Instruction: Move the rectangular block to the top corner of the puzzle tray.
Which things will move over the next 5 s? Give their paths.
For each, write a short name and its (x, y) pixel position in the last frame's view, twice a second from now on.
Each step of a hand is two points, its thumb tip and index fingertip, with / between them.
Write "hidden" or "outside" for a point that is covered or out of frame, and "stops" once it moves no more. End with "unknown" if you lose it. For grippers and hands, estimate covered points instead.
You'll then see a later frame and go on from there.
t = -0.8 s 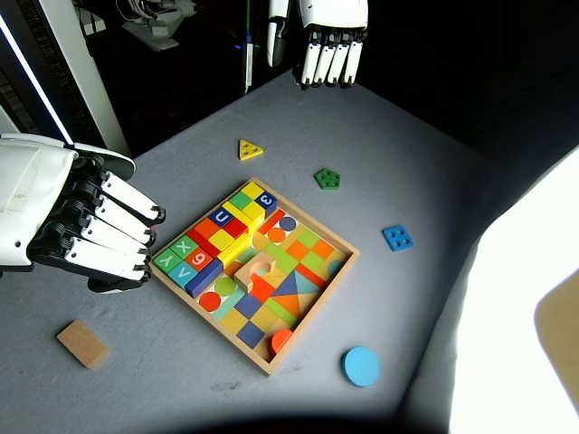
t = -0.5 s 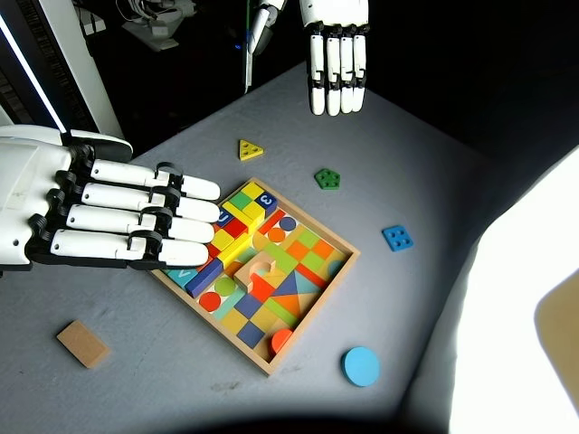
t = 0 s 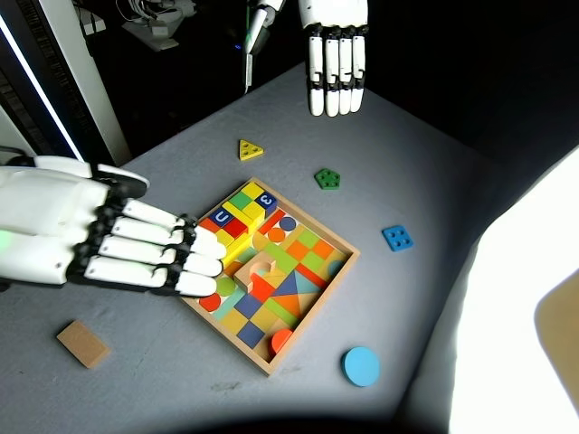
wooden rectangular block with arch cutout: (254, 270) hidden hidden hidden hidden hidden (260, 300) (262, 313) (268, 329) (272, 335) (274, 337)
left white robot hand: (147, 187)/(215, 240) (179, 190)/(236, 244) (212, 193)/(256, 249) (231, 197)/(266, 254) (230, 202)/(262, 259) (231, 210)/(261, 267) (234, 225)/(263, 284) (237, 245)/(265, 306) (242, 260)/(268, 323) (248, 265)/(272, 329) (253, 268)/(276, 333)
right white robot hand: (247, 53)/(317, 114) (246, 53)/(315, 114) (246, 53)/(313, 115) (243, 53)/(309, 115) stops

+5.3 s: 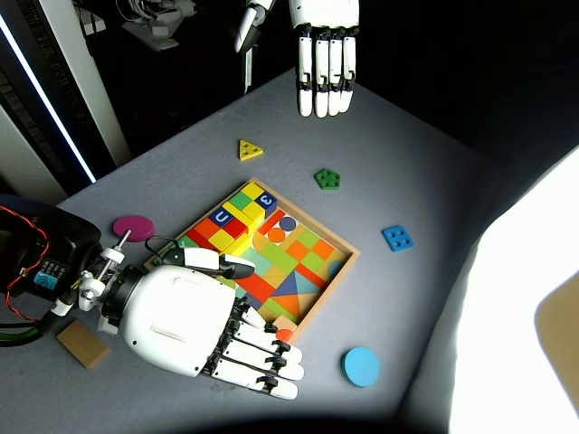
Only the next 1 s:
left white robot hand: (254, 269)/(277, 334) (252, 278)/(271, 358) (209, 230)/(230, 304)

